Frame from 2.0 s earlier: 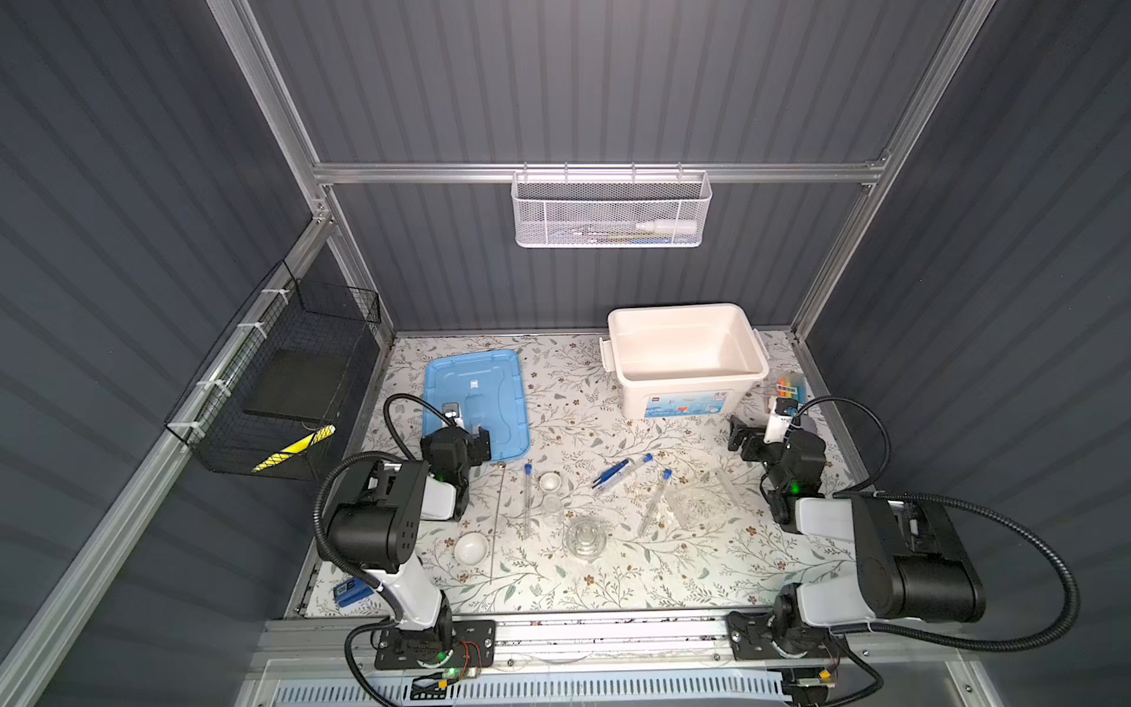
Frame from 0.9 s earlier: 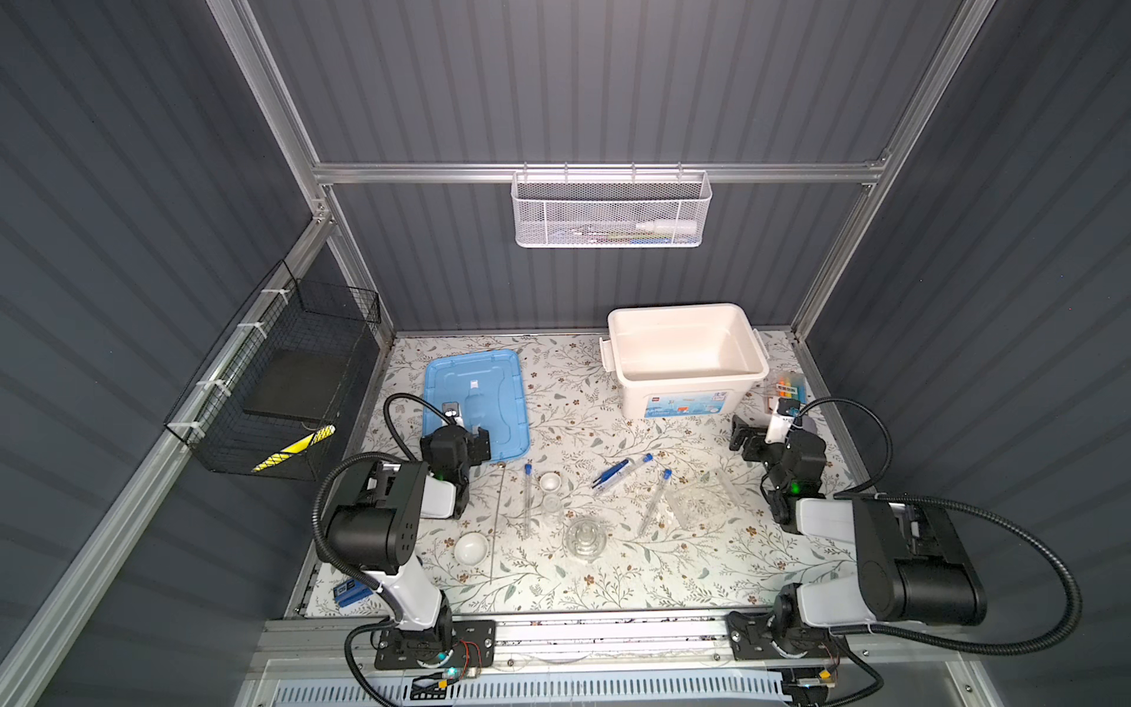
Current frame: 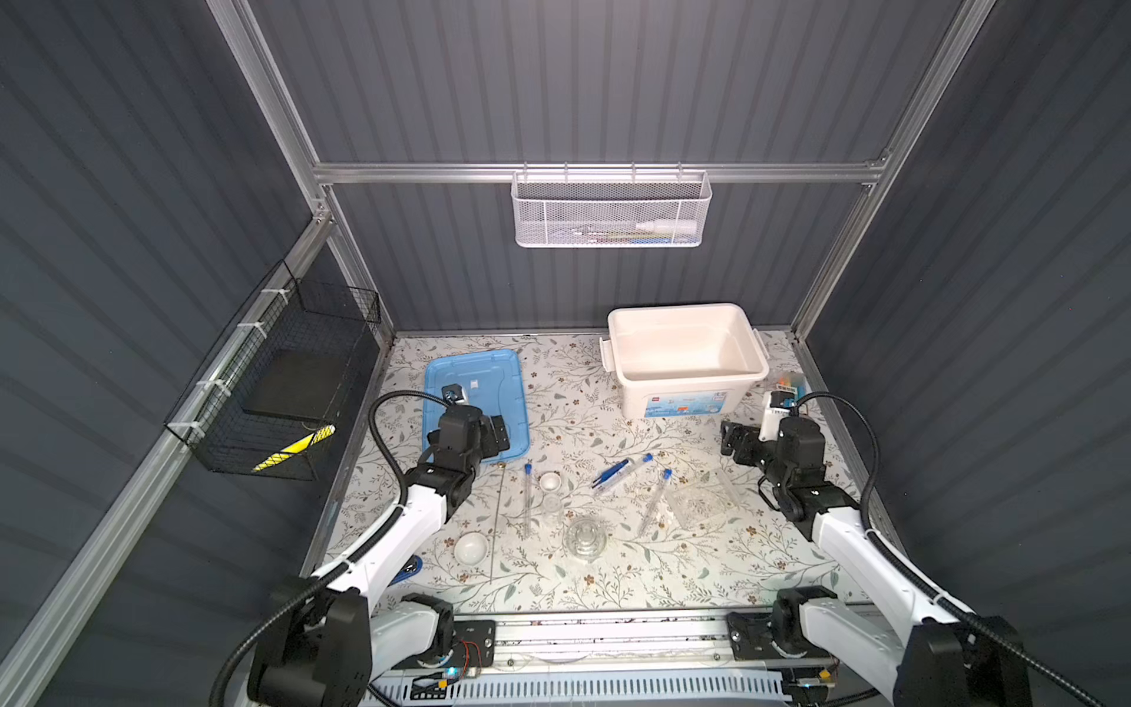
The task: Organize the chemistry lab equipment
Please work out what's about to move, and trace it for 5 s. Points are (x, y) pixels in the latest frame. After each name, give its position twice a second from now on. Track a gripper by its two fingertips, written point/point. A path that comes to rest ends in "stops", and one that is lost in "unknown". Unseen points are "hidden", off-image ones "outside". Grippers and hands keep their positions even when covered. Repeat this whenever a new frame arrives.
robot's left gripper: (454, 431)/(498, 421) (479, 465)/(516, 457) (503, 494)/(531, 489) (509, 507)/(531, 504) (511, 509)/(527, 507) (506, 510)/(519, 509) (512, 508)/(519, 508) (516, 498)/(523, 497) (520, 477)/(528, 477) (532, 461)/(540, 461) (511, 484)/(527, 484)
robot's right gripper: (724, 424)/(762, 431) (709, 430)/(750, 436) (708, 430)/(747, 437) (705, 428)/(744, 436) (705, 429)/(744, 437) (703, 435)/(745, 443) (705, 438)/(748, 445) (699, 437)/(738, 443) (689, 436)/(721, 440) (677, 441)/(706, 444) (677, 443)/(707, 446)

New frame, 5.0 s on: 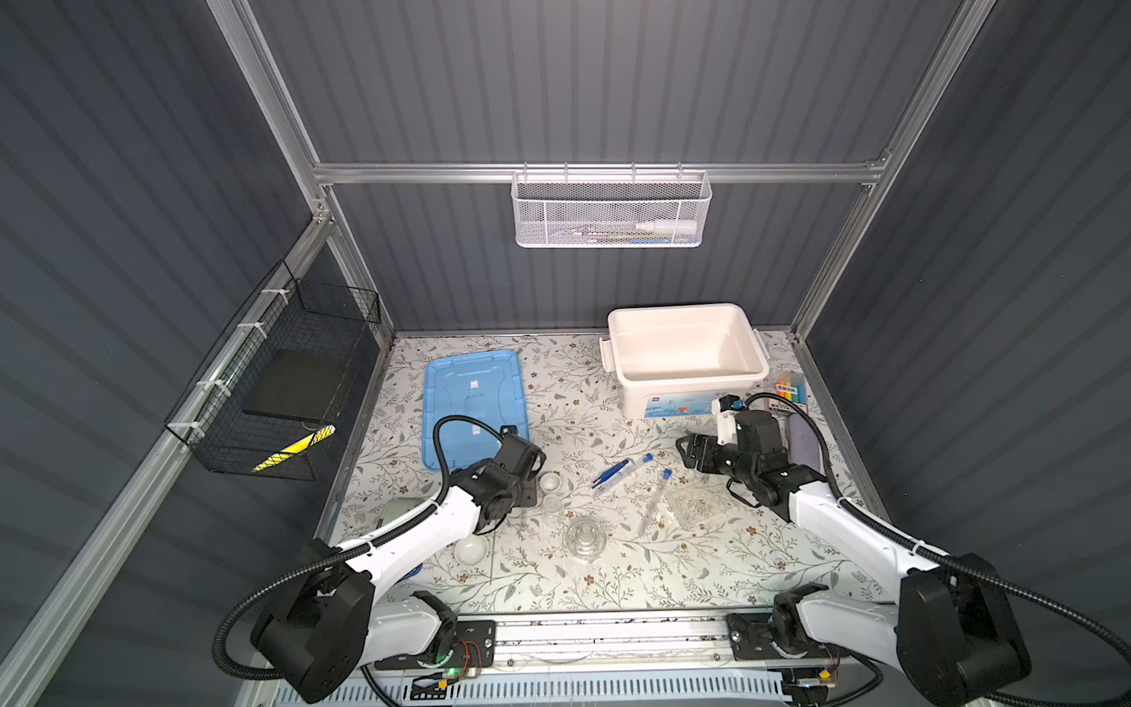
blue-capped test tube: (527, 498) (527, 498) (527, 498) (527, 498) hidden hidden (573, 421) (609, 437) (613, 440) stops
robot's left gripper: (511, 484)/(527, 484) (514, 499)/(530, 498) (512, 508)/(526, 507) (518, 507)/(524, 507) (519, 502)/(525, 502) (536, 447)/(542, 448) (570, 436)/(575, 437) (607, 452)/(612, 455) (618, 453)/(623, 457) stops
robot's right gripper: (677, 443)/(707, 446) (678, 445)/(709, 449) (679, 446)/(710, 449) (680, 446)/(711, 449) (678, 445)/(710, 448) (665, 436)/(694, 438) (651, 429)/(677, 431) (636, 422)/(655, 428) (631, 419)/(644, 425) stops

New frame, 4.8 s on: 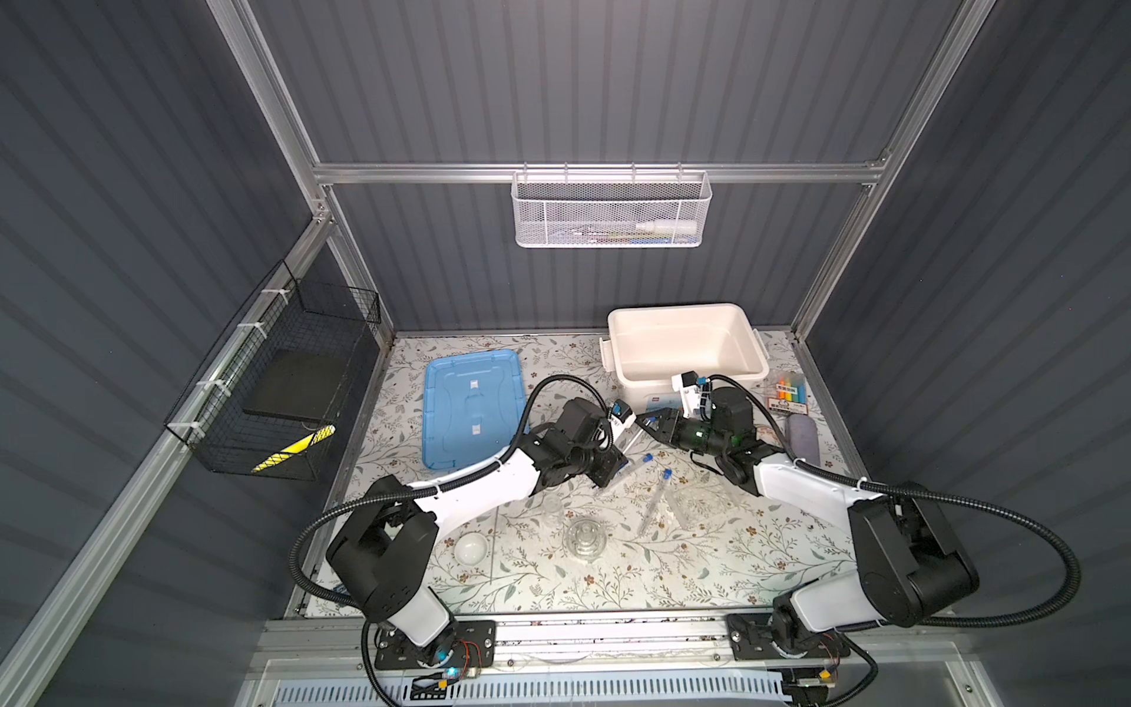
blue-capped test tube: (620, 444) (622, 444) hidden hidden hidden hidden hidden (710, 477) stops
robot's left gripper: (620, 457)/(625, 461) (615, 451)/(630, 463) (598, 443)/(627, 464) (599, 443)/(630, 463) (599, 447)/(630, 467) (600, 447)/(630, 467) (600, 449)/(631, 469) (602, 450)/(632, 470) (606, 457)/(636, 478) (614, 468)/(643, 492) (633, 486)/(657, 510)
robot's right gripper: (635, 419)/(640, 422) (642, 419)/(646, 421) (698, 420)/(705, 421) (723, 438)/(731, 438) (722, 432)/(730, 432) (717, 435)/(725, 434) (716, 437)/(724, 437) (710, 440)/(725, 439) (704, 443)/(727, 442) (699, 437)/(737, 436) (703, 432)/(750, 434)

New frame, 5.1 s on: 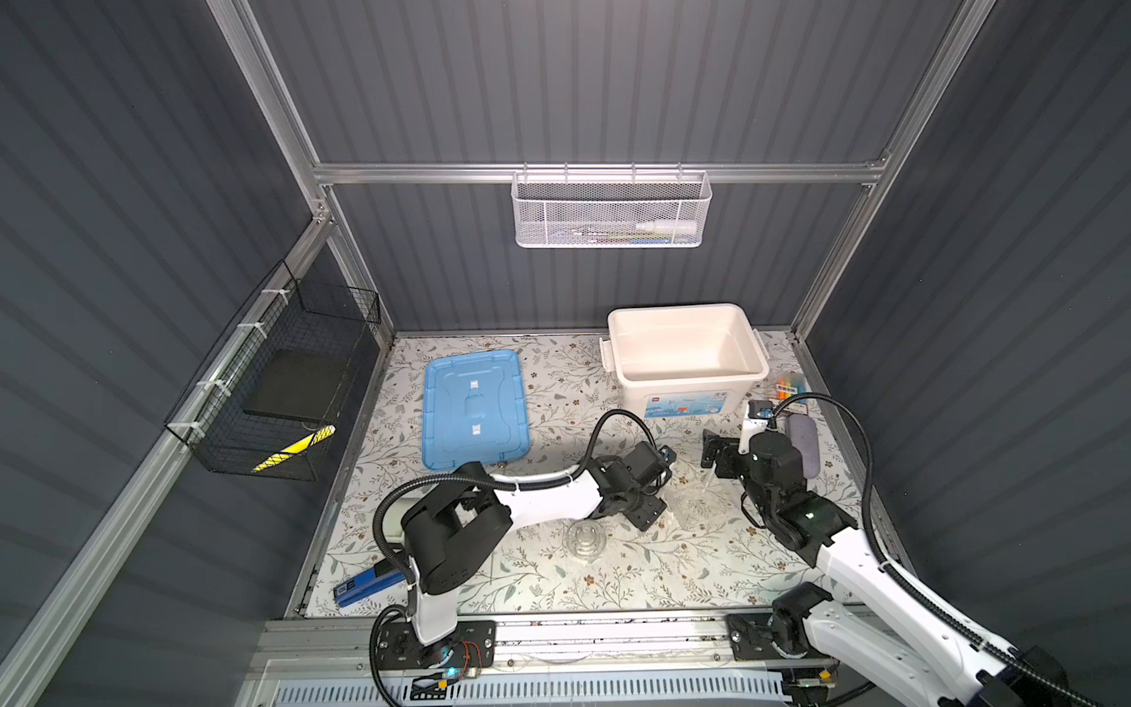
robot's left gripper: (633, 489)/(657, 512) (632, 494)/(651, 514) (625, 491)/(641, 507) (631, 498)/(641, 508) (636, 504)/(642, 509) (638, 504)/(643, 509) (632, 494)/(637, 498) (627, 475)/(633, 479) (628, 464)/(634, 469) stops
robot's right gripper: (706, 431)/(752, 434) (714, 430)/(761, 435) (718, 429)/(765, 436) (720, 429)/(767, 437) (721, 431)/(768, 439) (717, 433)/(760, 439) (708, 418)/(749, 421) (692, 416)/(728, 416) (670, 413)/(697, 416) (652, 417)/(669, 422) (649, 418)/(660, 422)

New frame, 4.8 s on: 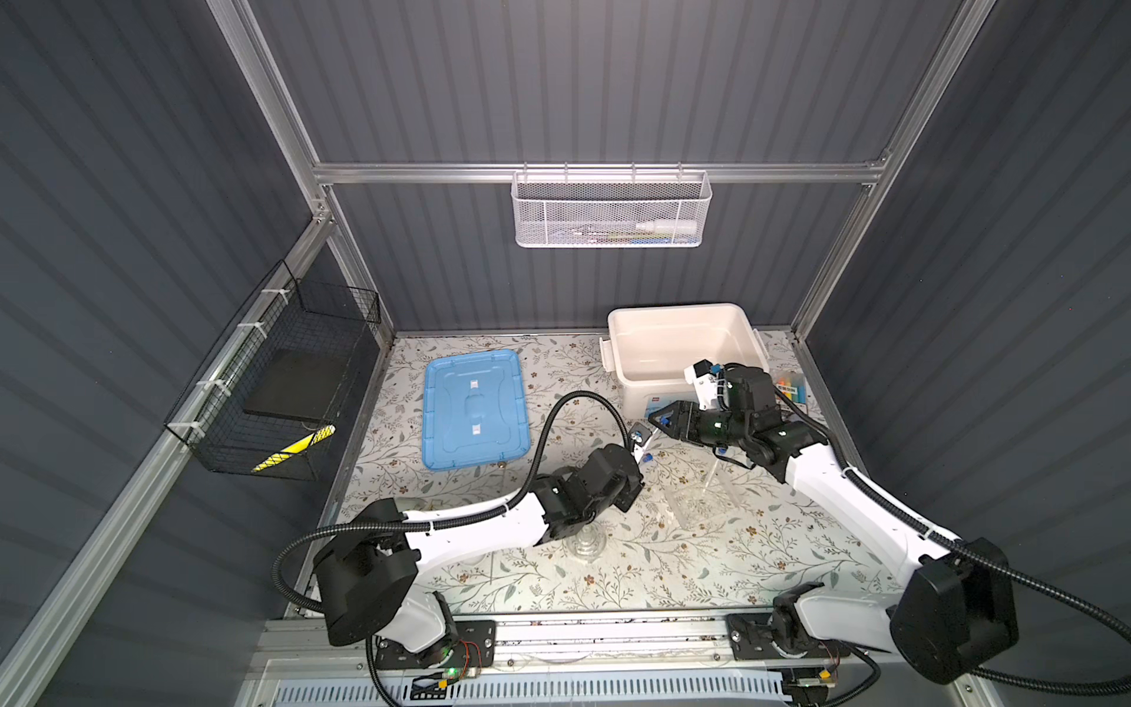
blue-capped test tube: (642, 449) (642, 449) (642, 449) (655, 446) (672, 442) hidden hidden (693, 481) stops
robot's left gripper: (631, 461)/(638, 466) (633, 460)/(639, 465) (633, 460)/(639, 465) (621, 454)/(649, 475) (605, 452)/(643, 476) stops
robot's right gripper: (649, 418)/(663, 423) (650, 418)/(658, 420) (651, 418)/(656, 420) (664, 416)/(669, 417) (681, 422)/(688, 422) (694, 435)/(702, 434) (702, 442)/(710, 442) stops

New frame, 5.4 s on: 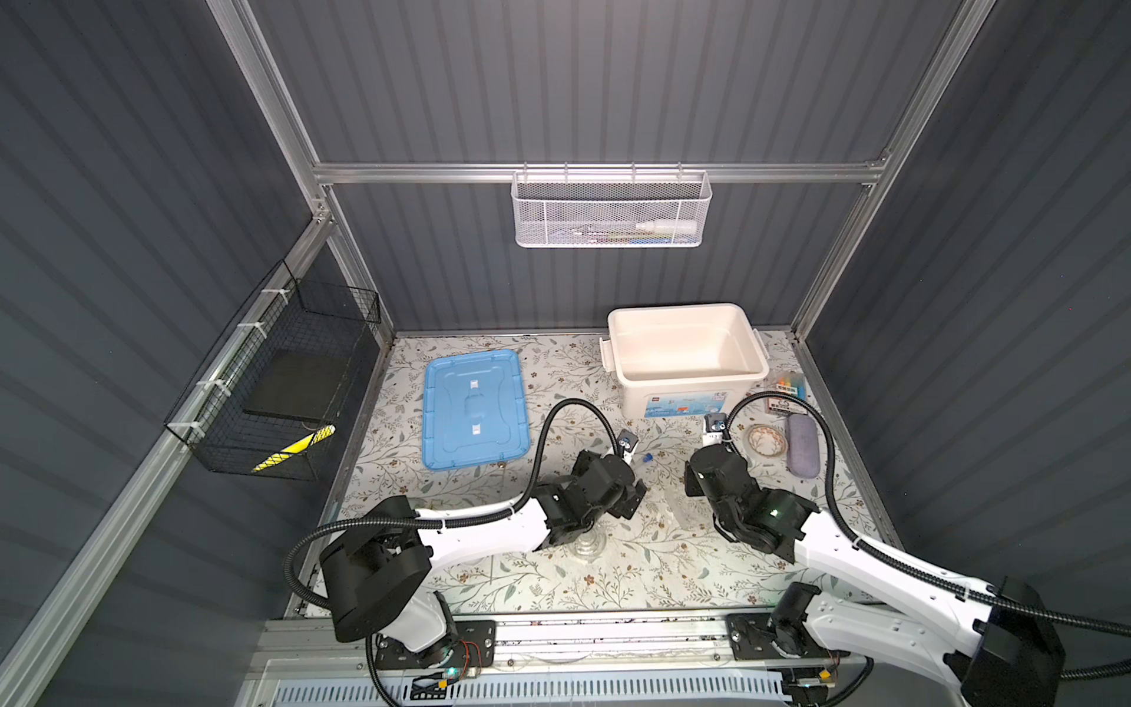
blue-capped test tube: (622, 474) (622, 474) (622, 474) (622, 474) (622, 474) (623, 475) (624, 475) (624, 472) (628, 464) (631, 456) (633, 451)
robot's left gripper: (602, 459)/(640, 482) (595, 459)/(632, 481) (603, 472)/(621, 484) (602, 477)/(618, 487) (603, 478)/(617, 487) (607, 483)/(618, 491) (615, 486)/(623, 492) (621, 487)/(625, 491) (625, 484)/(630, 487) (624, 470)/(629, 474) (623, 462)/(628, 466)
robot's right gripper: (696, 451)/(707, 450) (686, 449)/(717, 447) (680, 441)/(722, 439) (678, 436)/(726, 435) (678, 436)/(726, 434) (679, 436)/(727, 434) (680, 435)/(728, 434) (681, 435)/(729, 434) (671, 434)/(717, 431) (669, 424)/(706, 424) (657, 416)/(681, 420)

